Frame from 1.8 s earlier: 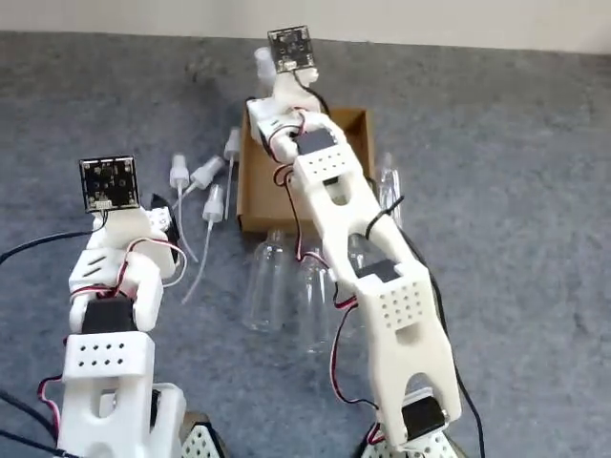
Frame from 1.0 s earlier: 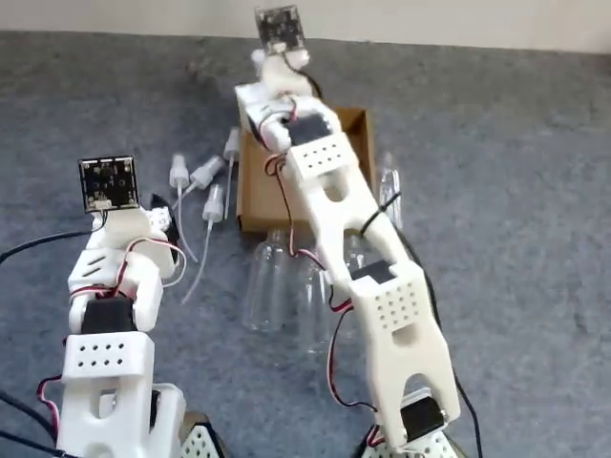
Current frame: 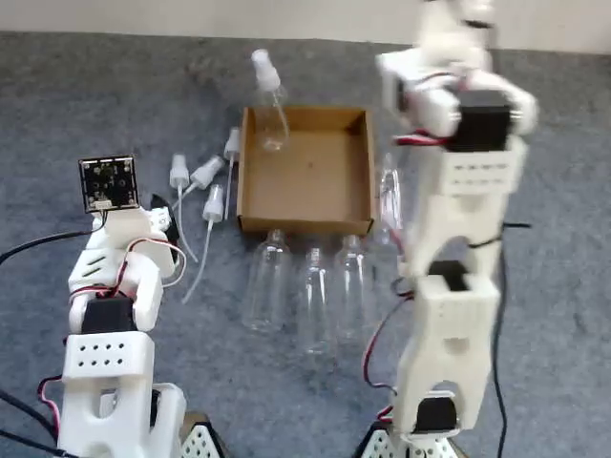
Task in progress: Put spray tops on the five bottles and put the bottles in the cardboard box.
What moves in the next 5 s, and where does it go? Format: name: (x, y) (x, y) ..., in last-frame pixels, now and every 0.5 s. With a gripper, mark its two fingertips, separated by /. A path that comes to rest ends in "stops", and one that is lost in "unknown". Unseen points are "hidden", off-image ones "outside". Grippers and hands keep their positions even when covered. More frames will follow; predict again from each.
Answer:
clear plastic bottle: (390, 198) (390, 198) (393, 201) (407, 212) (423, 235) (421, 279) stops
white spray top with tube: (181, 196) (181, 196) (181, 196) (181, 196) (181, 196) (181, 196) (176, 200) (152, 222) (127, 244) (127, 269) (162, 296)
left gripper: (146, 198)/(155, 194) (146, 198)/(155, 194) (146, 198)/(155, 194) (146, 198)/(155, 193) (144, 191)/(154, 185) (157, 192)/(178, 192) (161, 174)/(186, 174) (146, 194)/(169, 197) (131, 213)/(152, 220) (135, 237)/(154, 246) (167, 267)/(185, 275)
right gripper: (394, 116)/(437, 114) (387, 161)/(428, 161) (384, 201)/(422, 201) (394, 220)/(430, 218) (406, 246)/(440, 243) (411, 291)/(445, 288) stops

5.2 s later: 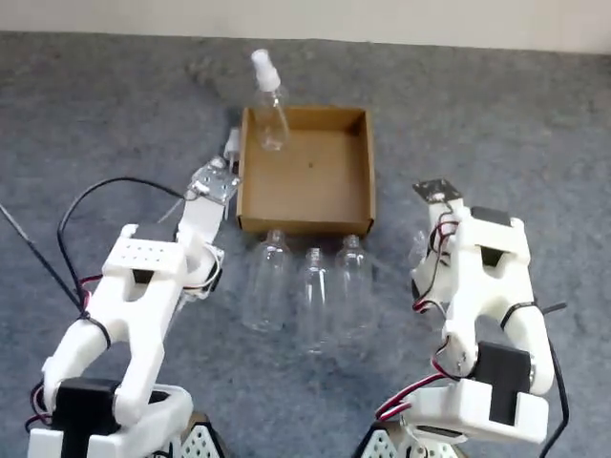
clear plastic bottle: (425, 280) (425, 280) (425, 280) (425, 280) (428, 279) (423, 274) (417, 263) (356, 257) (272, 269) (252, 285) (250, 290)
white spray top with tube: (176, 307) (168, 299) (165, 302) (164, 303) (153, 293) (155, 298) (149, 290) (124, 263) (84, 223) (84, 186) (124, 184)
left gripper: (180, 279)/(198, 287) (168, 273)/(187, 282) (163, 268)/(186, 278) (162, 270)/(185, 279) (155, 265)/(174, 273) (155, 271)/(175, 278) (144, 259)/(165, 263) (115, 218)/(138, 218) (51, 180)/(83, 170) (23, 161)/(60, 144) (66, 159)/(105, 143)
right gripper: (413, 292)/(447, 289) (416, 288)/(449, 286) (416, 287)/(450, 285) (416, 287)/(450, 285) (419, 272)/(455, 271) (402, 269)/(441, 266) (393, 242)/(433, 238) (335, 239)/(372, 226) (246, 268)/(281, 243) (221, 289)/(257, 260) (220, 297)/(256, 267)

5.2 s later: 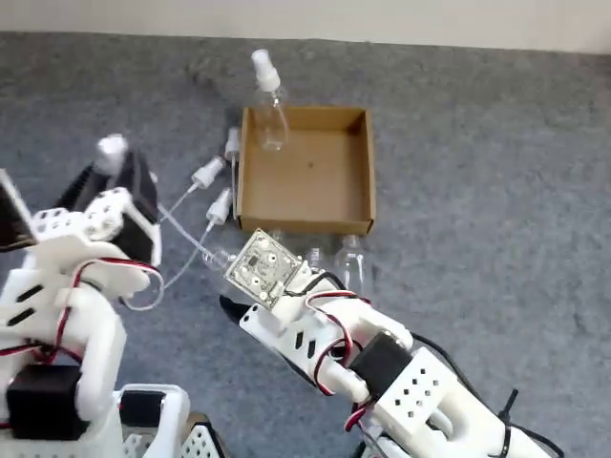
clear plastic bottle: (250, 290) (260, 275) (264, 273) (268, 270) (267, 256) (262, 281) (260, 284) (259, 284) (263, 281) (267, 278) (267, 278)
white spray top with tube: (145, 193) (218, 216) (235, 233) (239, 227) (250, 203) (225, 239) (221, 245) (220, 246) (221, 243) (227, 239) (227, 239)
left gripper: (95, 163)/(134, 149) (184, 188)/(219, 185) (209, 204)/(240, 204) (211, 212)/(240, 213) (205, 230)/(233, 231) (112, 163)/(148, 150) (143, 169)/(165, 163) (179, 198)/(204, 195) (130, 179)/(158, 172) (134, 188)/(157, 180) (128, 185)/(152, 178)
right gripper: (220, 297)/(256, 267) (223, 281)/(264, 254) (230, 285)/(268, 255) (236, 282)/(275, 252) (240, 255)/(283, 236) (230, 289)/(266, 260) (226, 293)/(264, 263) (226, 294)/(264, 264) (230, 290)/(267, 260) (234, 284)/(271, 256) (234, 284)/(271, 256)

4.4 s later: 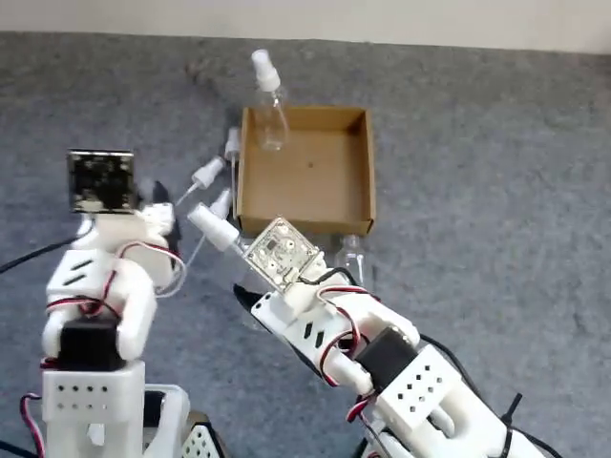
clear plastic bottle: (267, 278) (267, 278) (267, 278) (267, 278) (268, 273) (261, 225) (234, 193) (258, 191) (287, 172) (313, 148) (334, 129)
white spray top with tube: (227, 239) (227, 239) (227, 239) (231, 237) (236, 231) (243, 171) (220, 132) (251, 151) (282, 138) (309, 115) (331, 98)
left gripper: (136, 189)/(158, 180) (129, 186)/(153, 178) (124, 192)/(141, 187) (170, 198)/(184, 195) (186, 207)/(198, 204) (193, 222)/(219, 229) (210, 222)/(256, 260) (212, 222)/(257, 241) (200, 222)/(234, 230) (186, 222)/(206, 223) (174, 221)/(183, 219)
right gripper: (234, 284)/(271, 256) (234, 284)/(271, 256) (234, 284)/(271, 256) (235, 283)/(272, 255) (238, 278)/(275, 251) (236, 224)/(278, 202) (210, 192)/(254, 172) (228, 196)/(274, 173) (260, 178)/(302, 160) (291, 154)/(329, 142) (316, 136)/(351, 128)

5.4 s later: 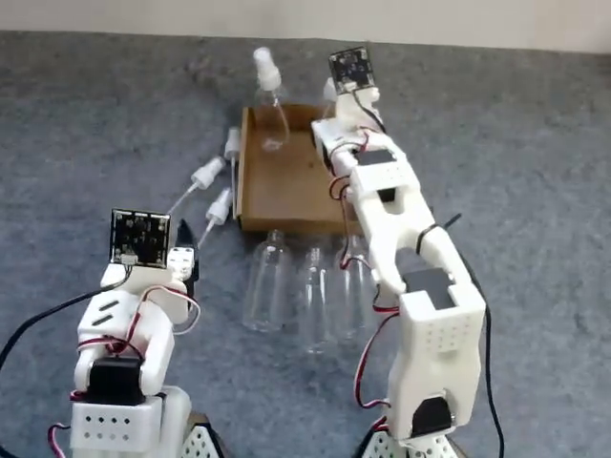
clear plastic bottle: (354, 288) (354, 288) (354, 288) (354, 288) (354, 288) (354, 288) (353, 288) (377, 279) (407, 277) (437, 277) (466, 277)
clear plastic bottle: (314, 302) (314, 302) (314, 302) (314, 302) (314, 302) (314, 302) (314, 302) (336, 302) stops
white spray top with tube: (331, 99) hidden hidden hidden hidden (343, 92) stops
left gripper: (174, 221)/(183, 219) (174, 221)/(183, 219) (174, 221)/(183, 219) (174, 222)/(184, 219) (175, 223)/(184, 220) (175, 224)/(184, 221) (175, 226)/(185, 223) (176, 226)/(185, 223) (176, 208)/(189, 209) (176, 184)/(193, 190) (177, 161)/(198, 172)
right gripper: (315, 136)/(351, 129) (314, 137)/(356, 129) (314, 127)/(356, 119) (320, 113)/(362, 106) (336, 112)/(378, 107) (350, 197)/(392, 189) (334, 271)/(374, 261) (360, 284)/(395, 277) (392, 286)/(426, 282) (422, 287)/(455, 287) (452, 289)/(485, 291)

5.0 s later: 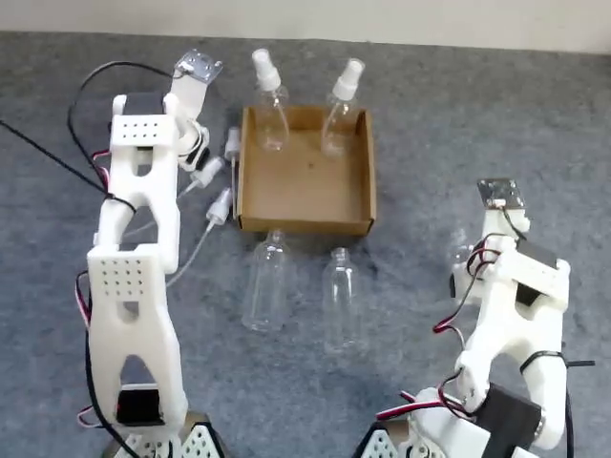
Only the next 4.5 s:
white spray top with tube: (192, 188) (207, 201) (207, 202) (196, 200) (176, 207) (168, 234) (160, 262) (155, 276) (152, 269) (150, 261)
left gripper: (177, 161)/(198, 172) (183, 170)/(204, 180) (189, 160)/(212, 170) (194, 177)/(213, 187) (174, 186)/(192, 195) (165, 208)/(184, 217) (156, 230)/(176, 239) (152, 242)/(172, 251) (154, 238)/(174, 246) (156, 235)/(176, 241)
right gripper: (452, 289)/(485, 291) (443, 292)/(476, 294) (443, 292)/(476, 294) (443, 292)/(476, 294) (443, 292)/(476, 294) (443, 292)/(476, 294) (443, 292)/(476, 294) (441, 296)/(475, 298) (437, 305)/(471, 307) (432, 314)/(468, 316)

